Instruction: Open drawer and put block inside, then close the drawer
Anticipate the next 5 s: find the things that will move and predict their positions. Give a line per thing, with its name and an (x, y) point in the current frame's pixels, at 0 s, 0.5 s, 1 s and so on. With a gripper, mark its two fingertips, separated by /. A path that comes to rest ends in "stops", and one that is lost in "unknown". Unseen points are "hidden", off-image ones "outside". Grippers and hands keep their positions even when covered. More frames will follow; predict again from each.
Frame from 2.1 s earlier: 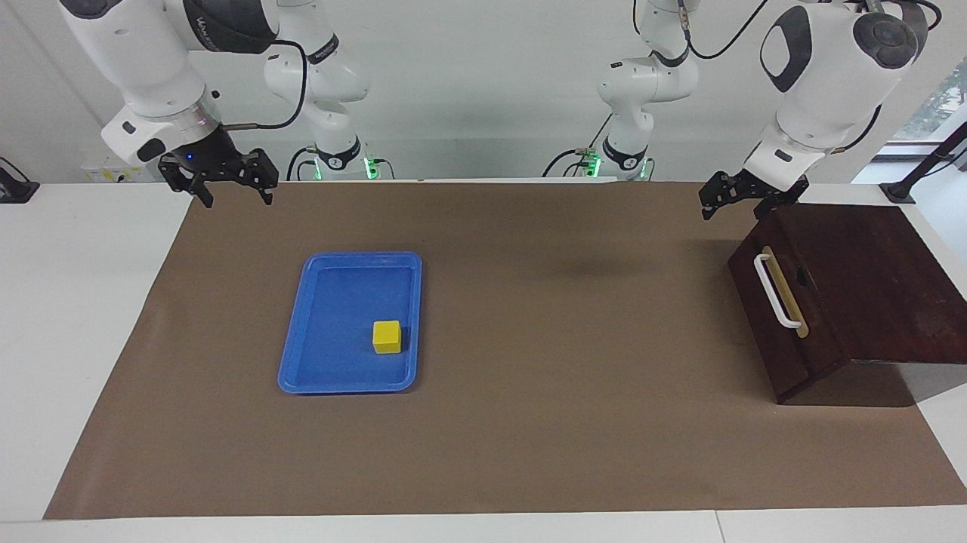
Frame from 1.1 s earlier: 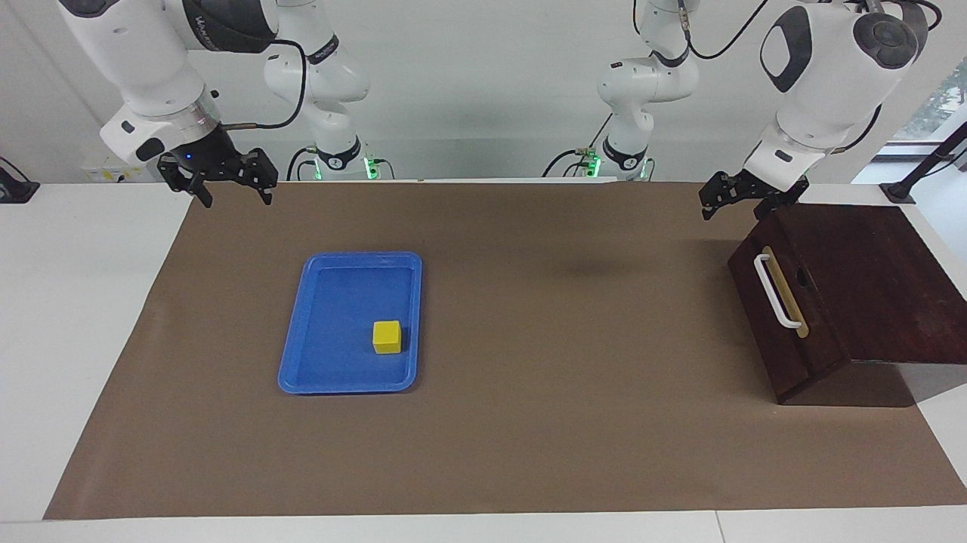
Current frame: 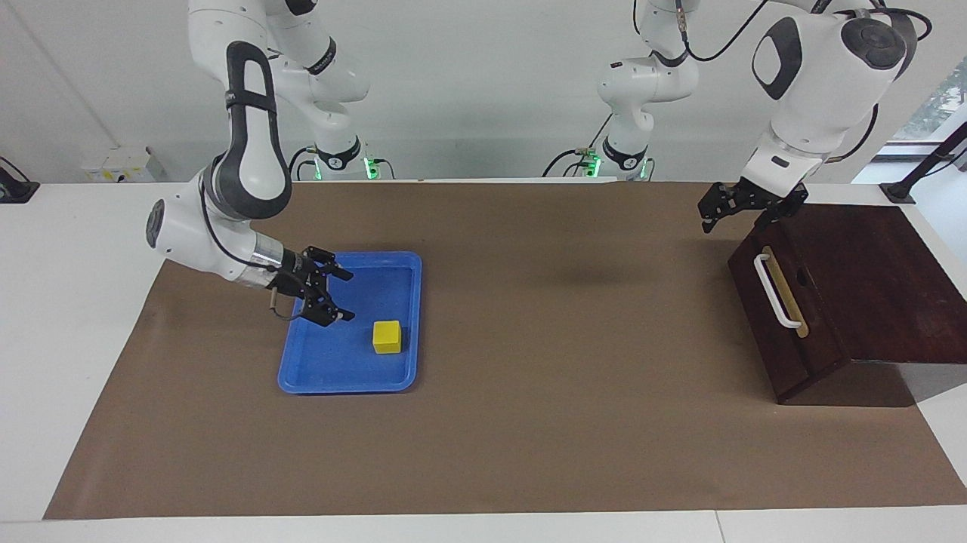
yellow block: (387, 336) (387, 336) (387, 336) (387, 336) (387, 336) (389, 332) (392, 313) (393, 269) (391, 255) (392, 255) (467, 256)
wooden drawer with white handle: (834, 297) (834, 297) (834, 297) (834, 297) (834, 297) (831, 297) (815, 297) (779, 298) (766, 299) stops
robot's left gripper: (709, 229)/(758, 228) (728, 274)/(781, 267) (738, 299)/(789, 293) (731, 304)/(781, 298) (732, 309)/(782, 304) (728, 311)/(777, 307) (695, 313)/(743, 312) (662, 310)/(710, 313) (665, 301)/(715, 304) (661, 271)/(710, 265) (637, 266)/(667, 241)
robot's right gripper: (351, 280)/(352, 316) (361, 313)/(357, 351) (373, 316)/(371, 354) (379, 316)/(378, 353) (384, 324)/(384, 347) (387, 323)/(386, 345) (389, 277)/(391, 301) (385, 245)/(389, 268) (384, 244)/(388, 268) (388, 243)/(392, 267) (461, 243)/(464, 267)

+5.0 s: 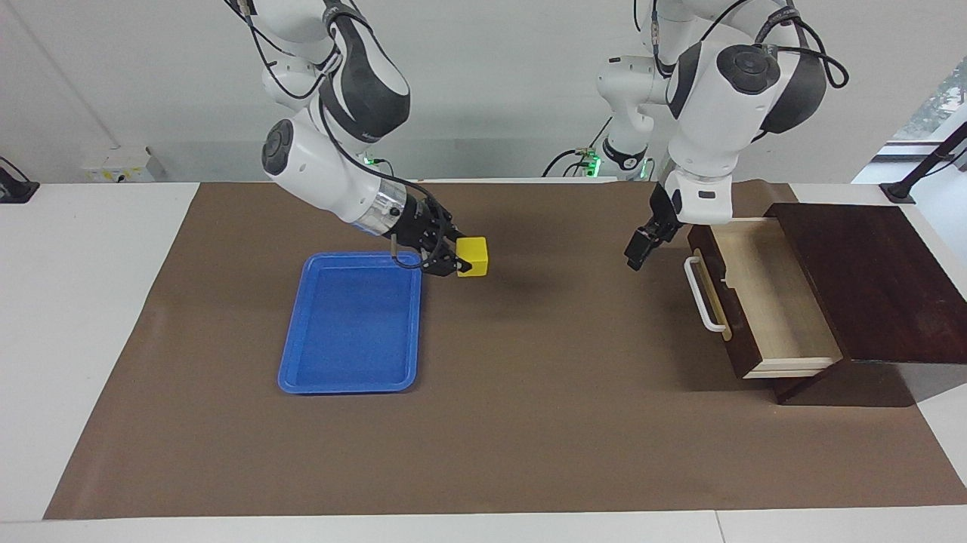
yellow block: (471, 256) (527, 254) (546, 248) (547, 247) (547, 246) (547, 246) (589, 252) (661, 262) (780, 267) (771, 290) (753, 292)
robot's left gripper: (636, 267)/(665, 240) (632, 269)/(635, 232) (597, 266)/(594, 227) (570, 264)/(564, 226) (559, 267)/(553, 232) (558, 263)/(554, 241) (569, 263)/(564, 241) (679, 280)/(671, 257) (800, 283)/(792, 260) (783, 307)/(776, 284) (762, 309)/(752, 286)
robot's right gripper: (465, 244)/(468, 267) (527, 241)/(530, 264) (541, 236)/(544, 258) (541, 234)/(544, 256) (541, 234)/(545, 256) (541, 234)/(545, 256) (541, 229)/(546, 258) (501, 239)/(502, 281) (367, 251)/(378, 289) (273, 251)/(314, 264) (220, 197)/(274, 197)

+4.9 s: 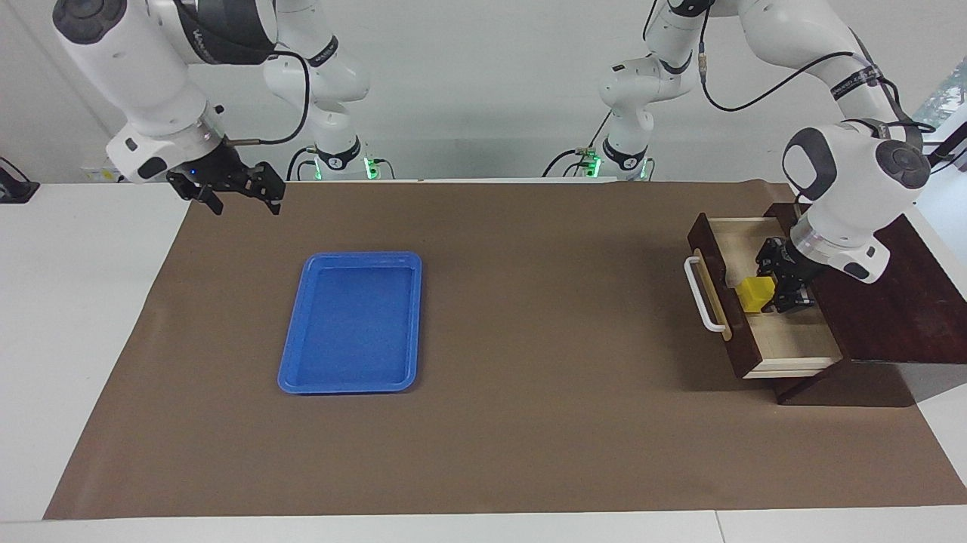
wooden drawer with white handle: (766, 299) (766, 299) (766, 299) (766, 299) (766, 299) (773, 298) (802, 298) (826, 297) (833, 297) stops
robot's left gripper: (768, 309)/(758, 286) (754, 307)/(744, 284) (777, 309)/(756, 270) (716, 280)/(707, 240) (691, 289)/(686, 251) (723, 297)/(715, 260) (743, 300)/(735, 264) (790, 299)/(779, 263) (801, 297)/(788, 261) (747, 269)/(753, 233) (730, 232)/(767, 212)

